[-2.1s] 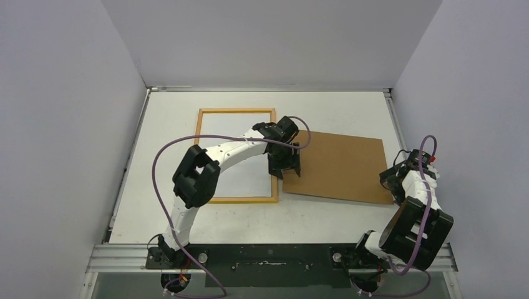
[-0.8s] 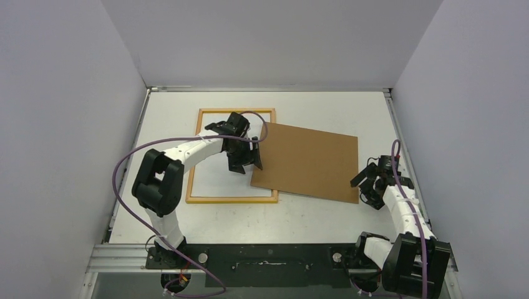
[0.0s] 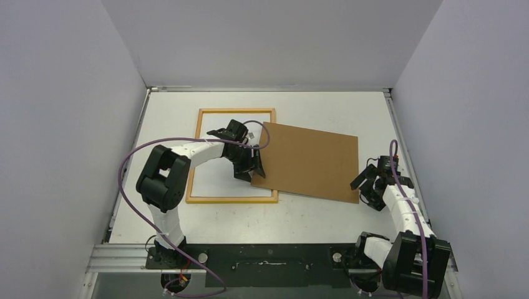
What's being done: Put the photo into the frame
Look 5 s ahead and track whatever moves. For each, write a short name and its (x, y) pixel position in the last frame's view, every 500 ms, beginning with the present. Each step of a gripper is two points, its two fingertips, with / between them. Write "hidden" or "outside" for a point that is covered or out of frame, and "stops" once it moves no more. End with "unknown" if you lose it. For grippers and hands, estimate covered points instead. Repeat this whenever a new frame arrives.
brown backing board: (308, 162) (310, 160) (313, 158) (311, 149) (305, 142) (304, 142) (303, 142) (303, 143) (303, 144) (300, 126) (298, 107)
robot's left gripper: (253, 180)/(265, 176) (256, 183)/(266, 177) (261, 177)/(263, 175) (256, 158)/(257, 157) (250, 146)/(250, 145) (249, 142)/(250, 141) (249, 141)/(249, 140) (249, 141)/(249, 139) (249, 140)/(249, 139) (243, 131)/(246, 120) (221, 114)/(226, 104)
robot's right gripper: (353, 189)/(368, 204) (353, 190)/(368, 204) (353, 190)/(368, 204) (358, 180)/(374, 195) (347, 157)/(367, 168) (290, 168)/(308, 156) (286, 166)/(298, 149) (288, 164)/(295, 150) (300, 153)/(301, 151) (302, 147)/(303, 145) (303, 119)/(305, 118)

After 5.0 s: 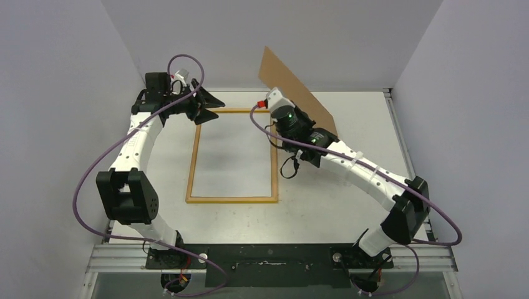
brown backing board: (298, 106) (316, 95) (302, 122) (275, 118) (260, 105) (258, 117) (251, 135) (245, 141) stops
robot's left gripper: (219, 115)/(225, 104) (197, 121)/(213, 106) (190, 119)/(206, 104) (196, 136)/(210, 119) (206, 125)/(214, 109) (201, 127)/(209, 114) (183, 156)/(195, 146) (188, 158)/(194, 154) (194, 154)/(196, 153) (199, 155)/(200, 154) (199, 155)/(200, 154)
robot's right gripper: (304, 115)/(306, 113) (319, 93)/(321, 92) (317, 98)/(319, 98) (297, 99)/(298, 100) (290, 81)/(291, 83) (285, 97)/(286, 99) (271, 117)/(272, 118) (266, 120)/(267, 121) stops

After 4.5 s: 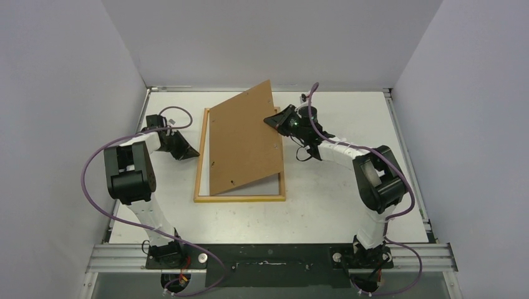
brown backing board: (244, 139) (243, 140) (242, 141) (241, 142) (241, 142) (241, 144) (242, 147) (244, 149) stops
robot's right gripper: (265, 119)/(266, 120) (265, 121)/(266, 122) (264, 123)/(265, 124) (263, 124)/(264, 125) (263, 126)/(263, 127) (262, 129)/(264, 132) (260, 135)/(270, 142) (268, 138)/(279, 144) (268, 139)/(279, 145) (273, 140)/(286, 144) (278, 144)/(291, 147)

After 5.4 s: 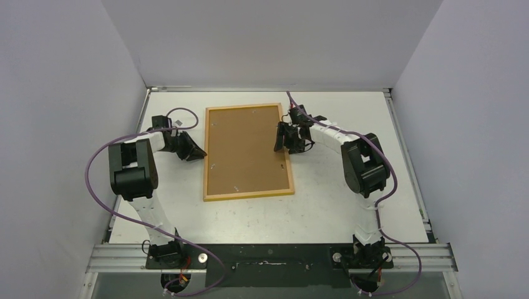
brown backing board: (248, 151) (256, 153) (268, 155) (271, 155) (276, 155) stops
wooden picture frame: (248, 151) (256, 153) (268, 155) (271, 155) (276, 155) stops
robot's left gripper: (205, 156)/(207, 154) (215, 158)/(216, 156) (226, 163)/(232, 157) (229, 161)/(233, 158) (234, 162)/(237, 160) stops
robot's right gripper: (275, 150)/(288, 152) (284, 155)/(298, 156) (294, 147)/(310, 148) (261, 150)/(269, 153) (252, 154)/(259, 159) (242, 164)/(250, 169) (243, 167)/(250, 172) (239, 166)/(246, 170) stops

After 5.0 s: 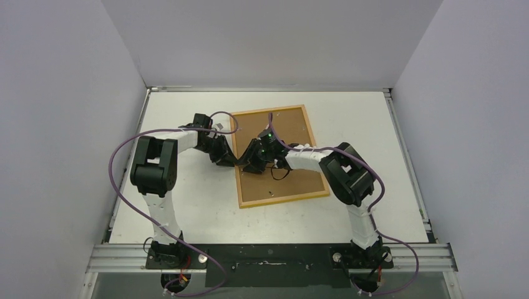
robot's left gripper: (235, 165)/(238, 163) (235, 165)/(238, 163) (235, 165)/(238, 163) (235, 165)/(238, 163) (235, 165)/(238, 163) (235, 165)/(238, 162) (234, 165)/(237, 162) (224, 145)/(230, 138) (222, 137)/(228, 131) (224, 119)/(230, 113) (228, 110)/(232, 105)
robot's right gripper: (236, 164)/(243, 169) (235, 166)/(243, 170) (234, 168)/(241, 170) (233, 170)/(241, 171) (233, 172)/(240, 172) (233, 173)/(240, 172) (231, 170)/(241, 170) (252, 156)/(264, 158) (257, 146)/(268, 150) (267, 142)/(277, 147) (271, 143)/(281, 147)

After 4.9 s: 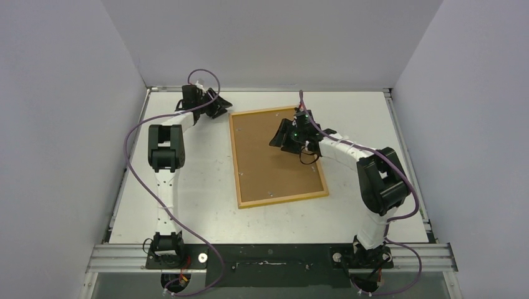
brown backing board: (276, 155) (281, 160) (283, 164) (286, 167) (288, 171) stops
wooden picture frame: (276, 155) (281, 160) (283, 164) (286, 167) (288, 171) stops
robot's left gripper: (227, 110)/(231, 105) (234, 116)/(236, 113) (236, 128)/(239, 126) (228, 131)/(234, 127) (230, 140)/(235, 135) (233, 141)/(236, 139) stops
robot's right gripper: (271, 144)/(281, 148) (269, 142)/(279, 146) (262, 147)/(271, 153) (247, 155)/(253, 159) (245, 145)/(251, 150) (243, 142)/(250, 145) (241, 139)/(249, 139) (239, 143)/(246, 142) (240, 147)/(246, 145) stops

